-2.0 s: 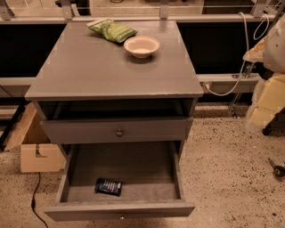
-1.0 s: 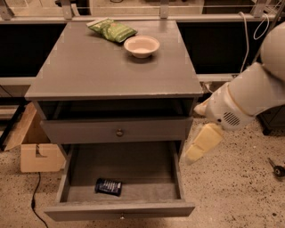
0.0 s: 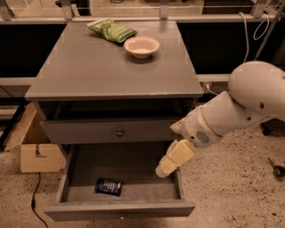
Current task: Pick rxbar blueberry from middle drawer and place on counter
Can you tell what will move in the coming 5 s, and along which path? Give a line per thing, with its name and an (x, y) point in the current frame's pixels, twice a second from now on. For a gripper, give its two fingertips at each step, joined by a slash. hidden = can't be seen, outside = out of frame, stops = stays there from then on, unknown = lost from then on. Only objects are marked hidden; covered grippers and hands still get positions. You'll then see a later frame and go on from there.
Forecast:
robot gripper: (159, 174)/(171, 127) (146, 186)/(160, 143) (132, 190)/(148, 148) (121, 186)/(140, 147) (120, 187)/(138, 148) (120, 191)/(136, 154) (117, 193)/(130, 156) (112, 193)/(123, 155) (110, 192)/(121, 155) (108, 194)/(116, 156) (105, 197)/(111, 158)

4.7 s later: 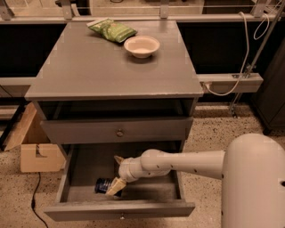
dark blue rxbar blueberry: (108, 187) (108, 187) (108, 187) (108, 187) (108, 187) (108, 186) (107, 185) (109, 182) (113, 178) (117, 175) (126, 166)
robot gripper: (107, 195)/(114, 157) (105, 198)/(111, 159) (105, 199)/(110, 160) (106, 199)/(110, 163) (106, 198)/(108, 167) (105, 194)/(107, 172) (104, 191)/(106, 177) (106, 188)/(107, 173) (111, 185)/(110, 170) (115, 183)/(115, 167) (124, 175)/(124, 158)

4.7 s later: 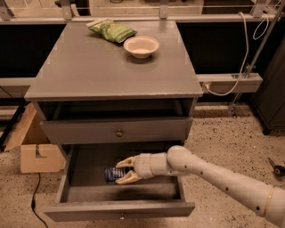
dark blue rxbar blueberry: (118, 174) (130, 162) (138, 155) (143, 146) (154, 118) (157, 96) (152, 79) (142, 69) (131, 65) (122, 63) (120, 66)
robot gripper: (116, 182)/(116, 166) (128, 171)/(128, 154) (135, 163)/(135, 145) (140, 155)/(141, 136) (150, 127)/(151, 109) (152, 104)/(154, 86) (146, 85)/(149, 69) (136, 74)/(140, 59) (126, 70)/(129, 56) (117, 69)/(120, 54) (113, 67)/(117, 51)

